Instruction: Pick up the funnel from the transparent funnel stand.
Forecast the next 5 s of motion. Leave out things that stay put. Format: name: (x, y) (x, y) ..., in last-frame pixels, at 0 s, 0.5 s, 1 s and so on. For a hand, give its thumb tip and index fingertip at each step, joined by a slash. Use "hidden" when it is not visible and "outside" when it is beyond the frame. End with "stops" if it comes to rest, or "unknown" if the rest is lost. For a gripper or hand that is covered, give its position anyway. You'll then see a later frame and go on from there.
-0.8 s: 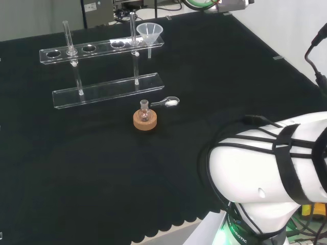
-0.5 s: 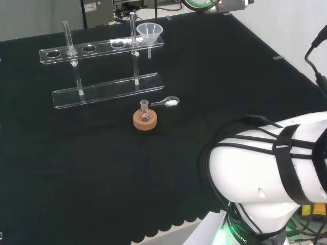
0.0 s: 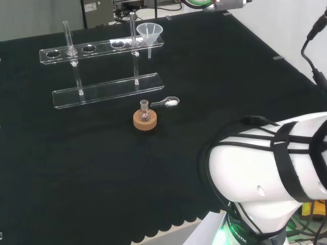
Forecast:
robot hand: outside outside outside outside (142, 8)/(139, 0) (144, 12)/(141, 1) (147, 20)/(143, 4) (145, 29)/(142, 11) (145, 37)/(143, 17) (145, 42)/(143, 21) (144, 43)/(143, 23)

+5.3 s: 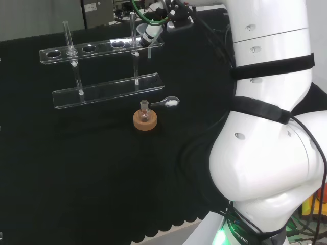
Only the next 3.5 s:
translucent plastic funnel: (150, 35) (150, 35) (150, 35) (150, 34) (150, 33) (151, 27) (152, 15) (153, 6)
robot hand: (144, 44)/(143, 24) (147, 45)/(144, 27) (149, 45)/(145, 28) (148, 44)/(145, 27) (148, 44)/(145, 26) (148, 37)/(146, 20) (149, 25)/(147, 9) (150, 16)/(147, 1)

